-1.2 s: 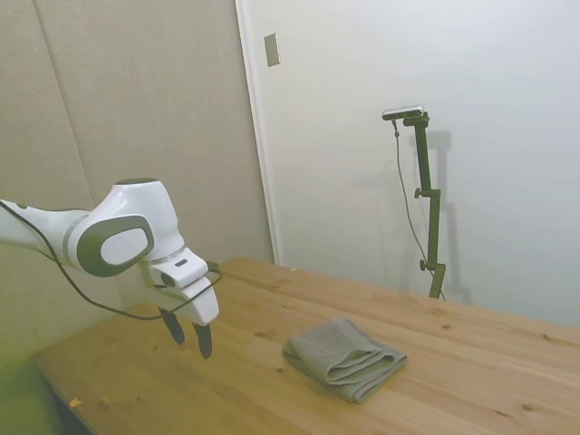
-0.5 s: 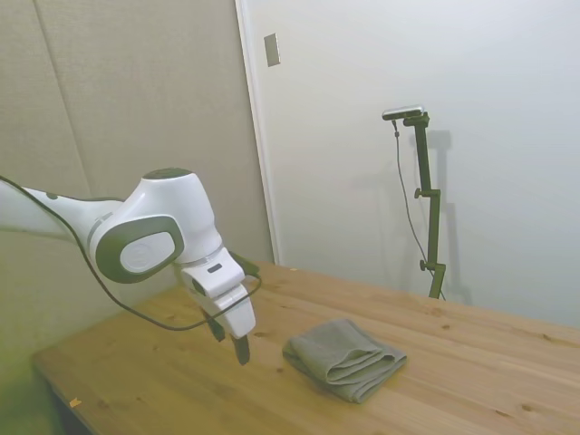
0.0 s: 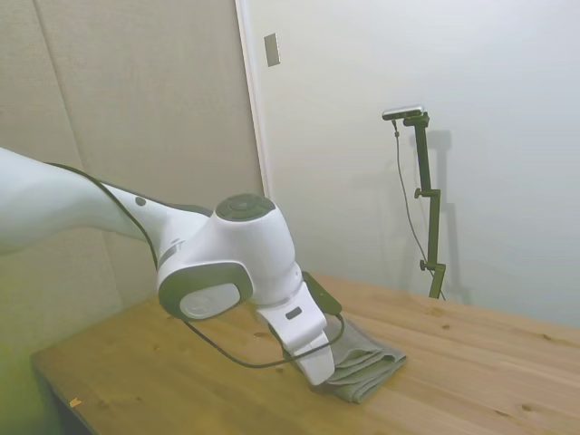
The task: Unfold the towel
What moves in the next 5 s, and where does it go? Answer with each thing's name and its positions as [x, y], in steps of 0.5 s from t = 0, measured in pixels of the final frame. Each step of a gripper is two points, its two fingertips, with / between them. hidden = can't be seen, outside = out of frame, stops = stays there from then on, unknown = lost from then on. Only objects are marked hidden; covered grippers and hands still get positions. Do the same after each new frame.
gripper: [317, 387]/[294, 354] [339, 392]/[314, 356] [322, 385]/[297, 349] [328, 395]/[304, 355] [335, 403]/[311, 363] [333, 396]/[309, 358] [331, 392]/[310, 361] [327, 384]/[316, 369] [323, 374]/[322, 373] [321, 352]/[321, 352] [300, 317]/[300, 317]

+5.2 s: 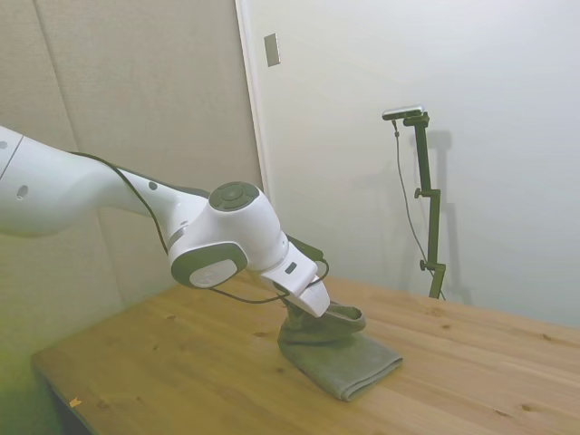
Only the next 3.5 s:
gray towel: [334, 350] [330, 345] [325, 341] [321, 336] [318, 340] stops
gripper: [299, 312]/[299, 312] [306, 294]/[306, 294] [290, 286]/[290, 286] [265, 295]/[265, 295] [254, 300]/[254, 300] [251, 298]/[244, 296] [242, 297]/[226, 291] [170, 301]/[154, 294]

